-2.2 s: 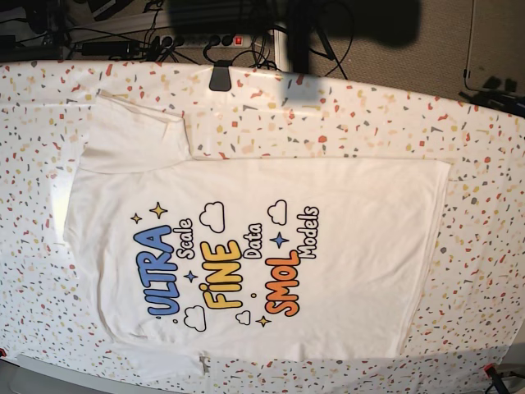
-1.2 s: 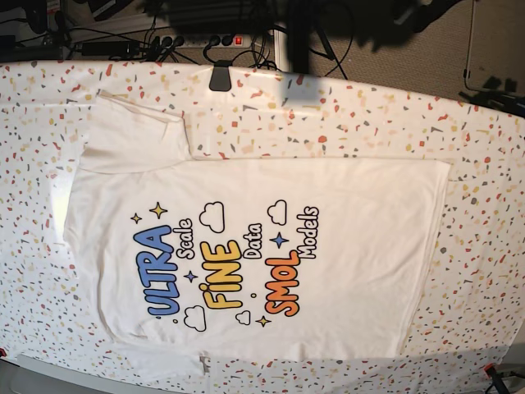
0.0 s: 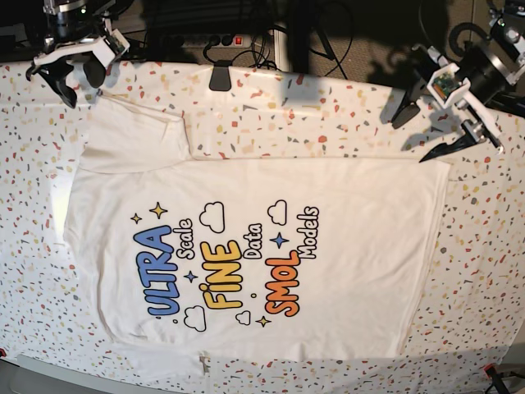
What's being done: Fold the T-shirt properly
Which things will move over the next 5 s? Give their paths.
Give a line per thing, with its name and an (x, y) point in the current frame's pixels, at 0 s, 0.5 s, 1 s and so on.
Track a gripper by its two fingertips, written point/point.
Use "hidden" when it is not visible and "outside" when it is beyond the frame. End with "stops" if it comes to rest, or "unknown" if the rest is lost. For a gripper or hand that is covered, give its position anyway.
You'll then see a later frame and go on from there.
robot's left gripper: (422, 153)/(399, 122) (386, 175)/(372, 145) (419, 181)/(417, 156) (430, 173)/(427, 149) (435, 164)/(434, 155) (428, 170)/(427, 154) (429, 163)/(429, 162) stops
robot's right gripper: (104, 82)/(82, 102) (103, 99)/(80, 118) (104, 98)/(81, 117) (104, 98)/(81, 117) (104, 98)/(81, 117) (104, 98)/(81, 117) (122, 86)/(100, 108) (134, 93)/(114, 117) (125, 106)/(121, 111) (127, 109)/(126, 110) (126, 112)/(126, 113)

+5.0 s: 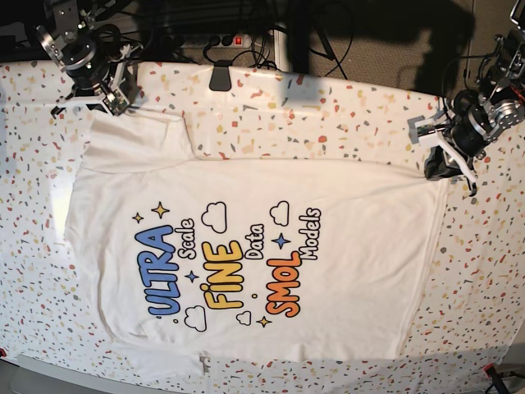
robot's left gripper: (428, 163)/(428, 162) (430, 173)/(430, 172) (435, 202)/(435, 201) (435, 206)/(435, 206) (428, 206)/(428, 205) stops
robot's right gripper: (126, 112)/(126, 113) (125, 134)/(124, 135) (114, 155)/(113, 156) (112, 187)/(111, 188) (117, 202)/(116, 202) (135, 116)/(126, 133) (160, 81)/(156, 99) (158, 92)/(153, 109) (163, 86)/(157, 103) (166, 79)/(159, 99) (159, 82)/(147, 113)

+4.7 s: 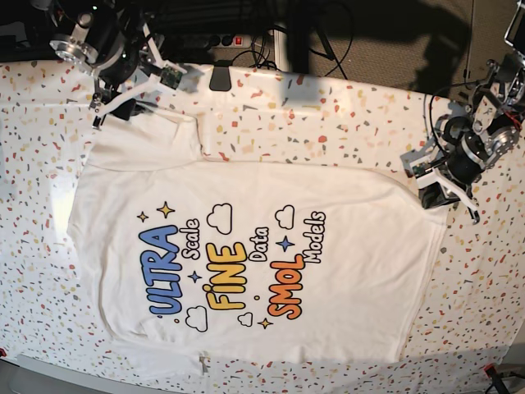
robot's right gripper: (162, 75)/(150, 107) (154, 87)/(140, 117) (154, 97)/(141, 121) (150, 107)/(143, 118) (144, 119)/(144, 120) (123, 157)/(122, 158) (143, 122)/(125, 145) (181, 115)/(159, 137) (154, 117)/(134, 138) (144, 131)/(139, 136) (197, 119)/(173, 140)

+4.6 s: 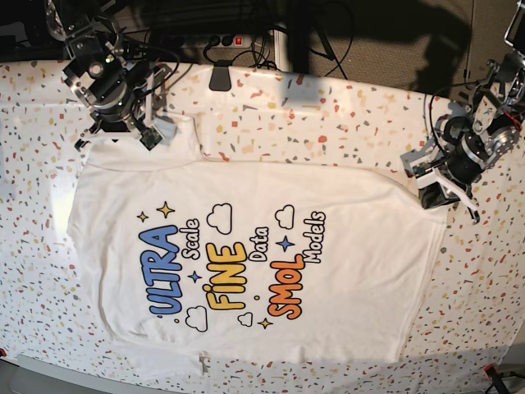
white printed T-shirt: (244, 253) (244, 253) (244, 253) (244, 253) (244, 253) (244, 253) (245, 256) (245, 263) (245, 270) (244, 279) (244, 284)
robot's left gripper: (427, 206)/(427, 206) (427, 206)/(427, 206) (426, 206)/(425, 206) (425, 206)/(425, 206) (426, 207)/(425, 206) (426, 206)/(425, 206) (426, 209)/(426, 208) (432, 212)/(432, 212) (417, 222)/(416, 221) (426, 249)/(425, 248) (404, 264)/(403, 263)
robot's right gripper: (144, 130)/(139, 136) (207, 122)/(183, 142) (202, 120)/(178, 140) (181, 114)/(159, 135) (164, 119)/(147, 135) (163, 133)/(161, 134) (146, 145)/(145, 147) (147, 176)/(146, 177) (142, 203)/(141, 204) (133, 234)/(132, 235) (156, 245)/(155, 246)

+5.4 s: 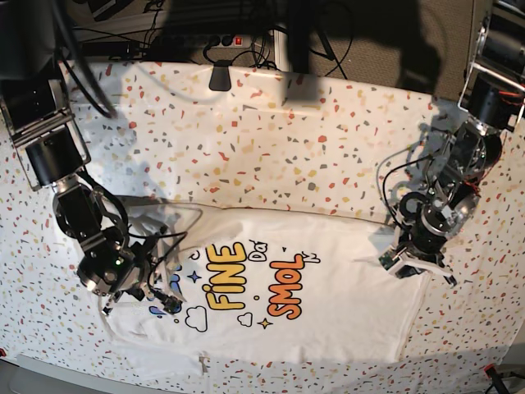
robot's left gripper: (402, 273)/(402, 273) (406, 277)/(405, 276) (405, 283)/(405, 282) (402, 277)/(401, 277) (399, 283)/(399, 283) (403, 287)/(402, 286) stops
robot's right gripper: (161, 273)/(160, 274) (165, 278)/(165, 279) (162, 280)/(162, 281) (158, 289)/(157, 290) (153, 288)/(152, 289) (148, 292)/(146, 295) (150, 291)/(126, 315) (152, 247)/(130, 272) (92, 316)/(66, 334) (154, 269)/(131, 293) (145, 249)/(123, 273)

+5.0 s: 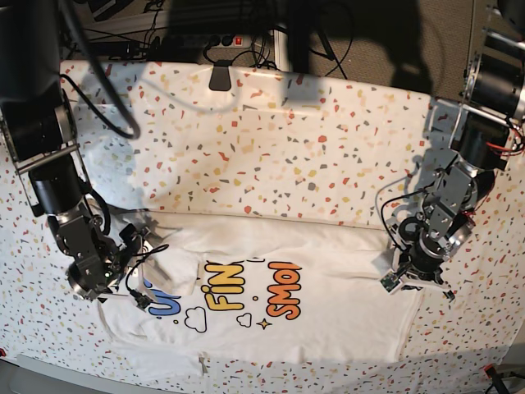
robot's left gripper: (404, 286)/(404, 285) (404, 286)/(403, 285) (404, 286)/(404, 286) (420, 325)/(396, 303) (428, 330)/(403, 308) (408, 290)/(384, 268) (390, 316)/(359, 314) (393, 292)/(361, 287) (391, 281)/(361, 276) (392, 290)/(362, 287) (393, 268)/(364, 266)
robot's right gripper: (145, 249)/(123, 273) (89, 298)/(62, 314) (82, 299)/(55, 314) (90, 288)/(64, 304) (131, 280)/(107, 303) (149, 256)/(120, 275) (154, 284)/(123, 285) (144, 276)/(112, 279) (148, 255)/(118, 259) (149, 263)/(119, 266) (152, 247)/(122, 250)

